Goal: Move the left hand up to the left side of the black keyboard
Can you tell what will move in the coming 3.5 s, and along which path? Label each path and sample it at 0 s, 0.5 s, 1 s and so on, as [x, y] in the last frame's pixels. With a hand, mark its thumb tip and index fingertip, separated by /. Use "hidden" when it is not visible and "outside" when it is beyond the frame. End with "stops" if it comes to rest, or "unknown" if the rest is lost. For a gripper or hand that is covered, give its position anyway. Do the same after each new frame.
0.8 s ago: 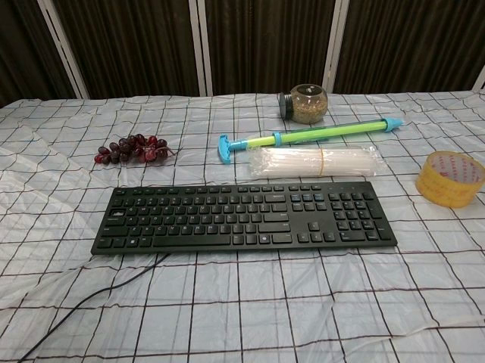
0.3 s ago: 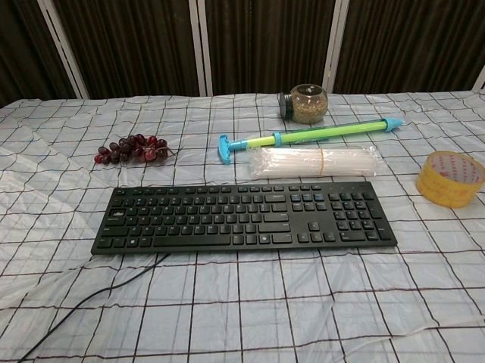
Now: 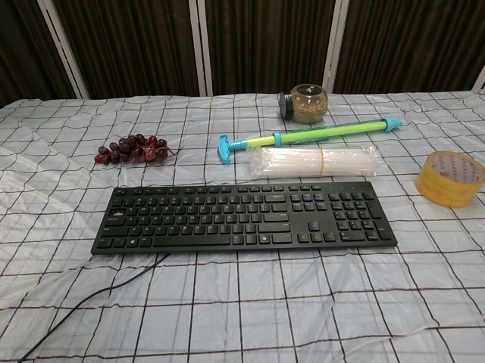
left robot hand: outside outside [0, 281]/[23, 242] [7, 278]/[66, 237] [34, 269]/[93, 230] [55, 267]/[108, 229] [58, 273]/[113, 234] [64, 262]/[114, 225]

